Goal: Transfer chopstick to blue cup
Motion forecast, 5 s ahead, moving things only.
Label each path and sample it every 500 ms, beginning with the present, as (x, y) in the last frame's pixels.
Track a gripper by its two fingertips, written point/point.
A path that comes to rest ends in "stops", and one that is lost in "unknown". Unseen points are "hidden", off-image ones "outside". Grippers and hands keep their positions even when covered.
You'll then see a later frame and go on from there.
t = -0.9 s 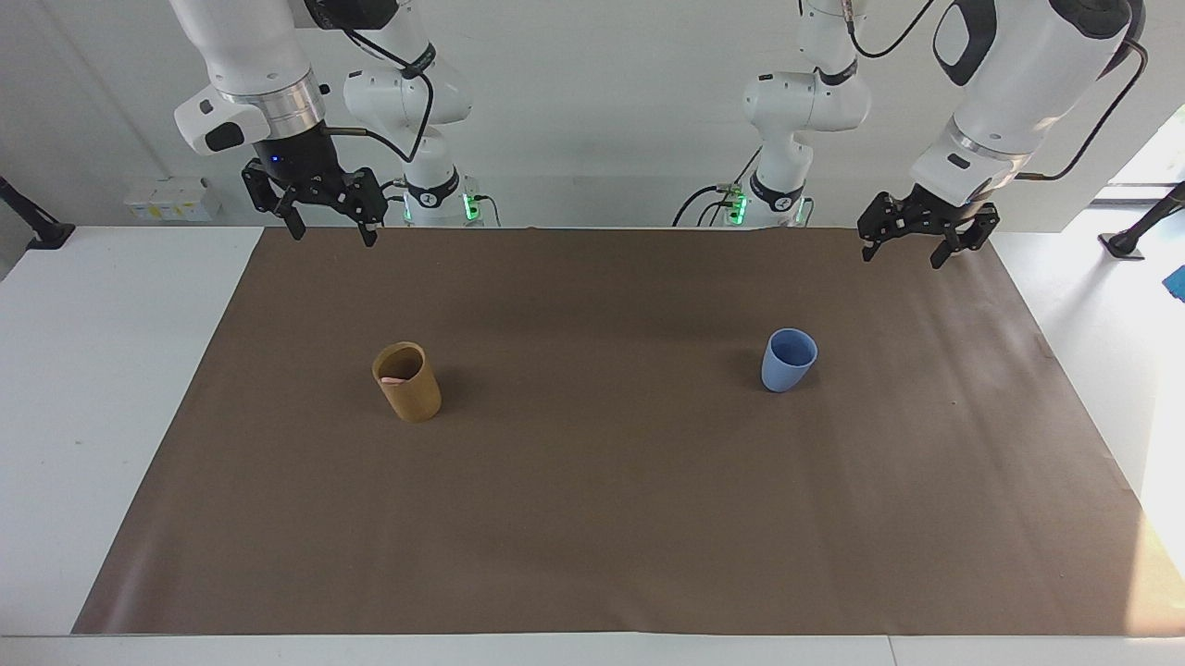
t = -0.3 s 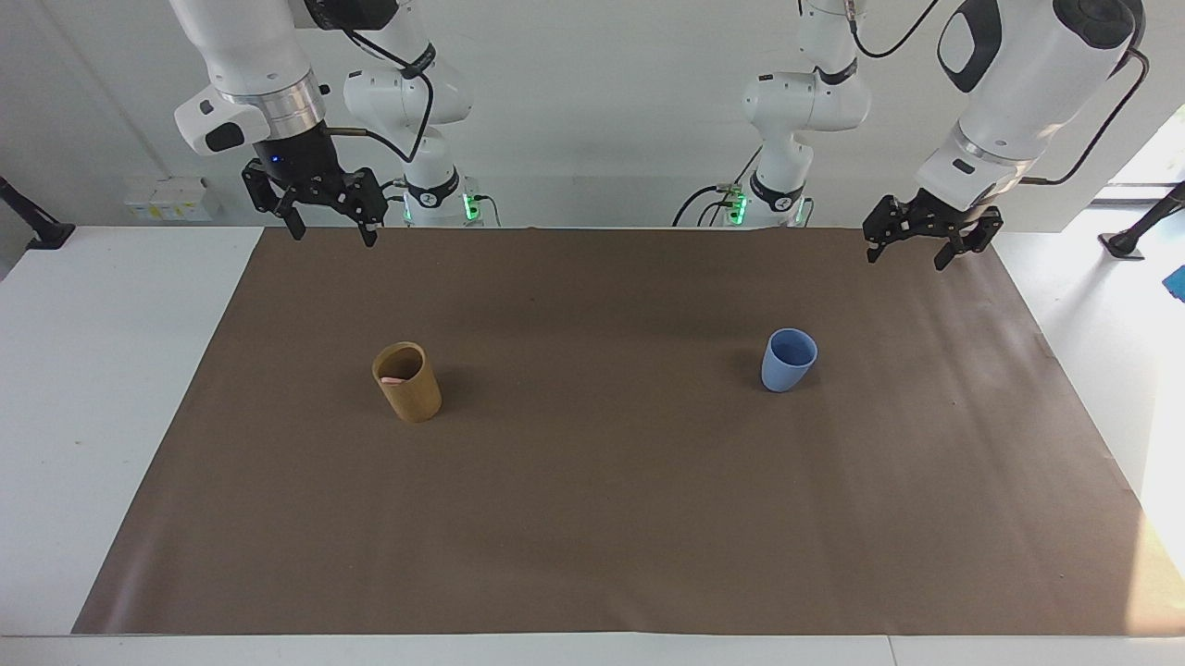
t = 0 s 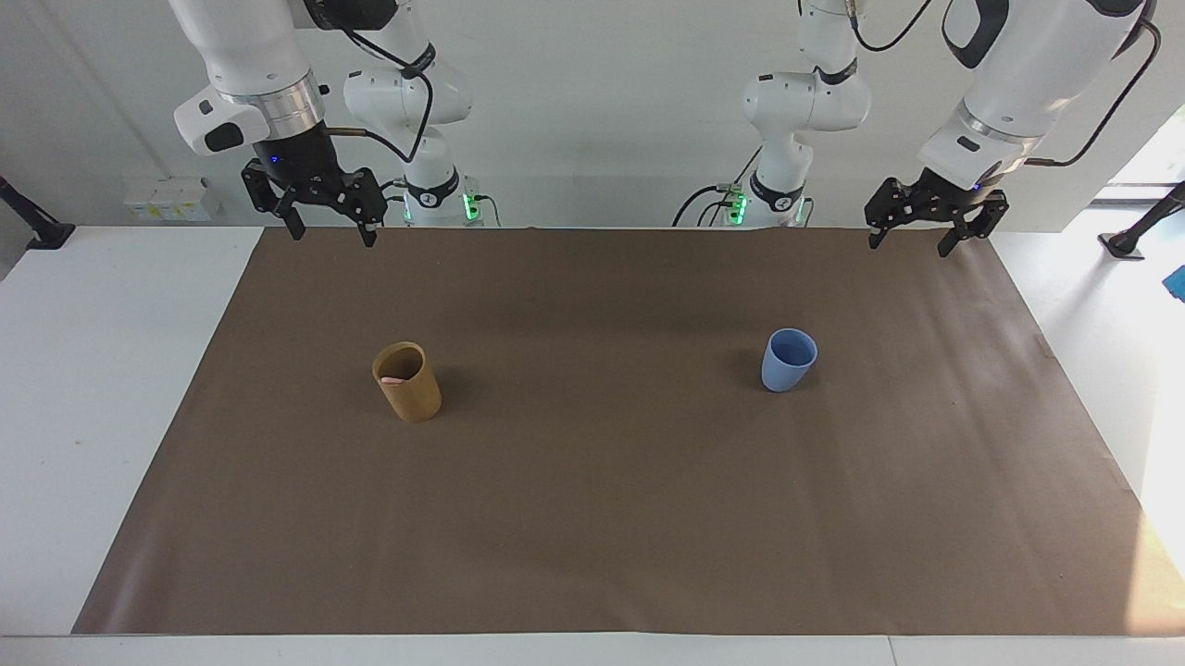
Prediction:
blue cup: (789, 359) (789, 359) (789, 359) (789, 359) (786, 360) (733, 370) (666, 380) (624, 385) (608, 394) stops
pink chopstick: (402, 385) (402, 385) (402, 385) (402, 385) (402, 385) (402, 385) hidden hidden (385, 329) (422, 327) (522, 317)
robot's left gripper: (874, 245)/(938, 252) (871, 254)/(935, 261) (827, 331)/(883, 334) (794, 358)/(844, 359) (793, 370)/(808, 370) (798, 380)/(801, 380) (684, 383)/(687, 383) (621, 399)/(624, 400) (615, 401)/(631, 404) (659, 362)/(717, 369) (797, 331)/(858, 337)
robot's right gripper: (302, 235)/(368, 242) (302, 235)/(368, 242) (299, 235)/(364, 242) (294, 243)/(360, 250) (311, 334)/(375, 341) (350, 387)/(410, 390) (377, 390)/(402, 390) (380, 380)/(386, 380) (350, 316)/(357, 316) (391, 305)/(398, 305) (536, 278)/(543, 277)

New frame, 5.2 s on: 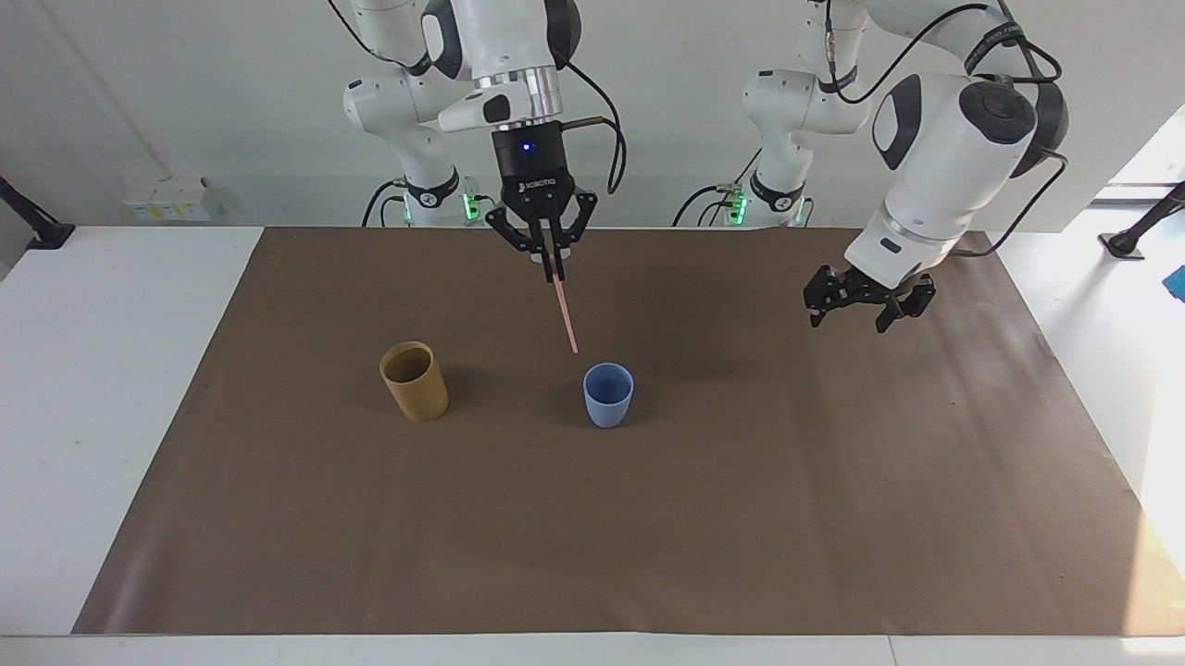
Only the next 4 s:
pink chopstick: (565, 313) (595, 335) (602, 357) (593, 378) (587, 392) stops
robot's left gripper: (832, 317)/(892, 322) (901, 301)/(960, 308) (929, 268)/(995, 275) (916, 240)/(983, 249) stops
robot's right gripper: (571, 290)/(577, 289) (601, 329)/(607, 328) (599, 355)/(606, 353) (564, 358)/(616, 350) (538, 361)/(602, 355) (393, 315)/(457, 321) (290, 248)/(354, 260) (286, 241)/(350, 250) (291, 243)/(356, 250)

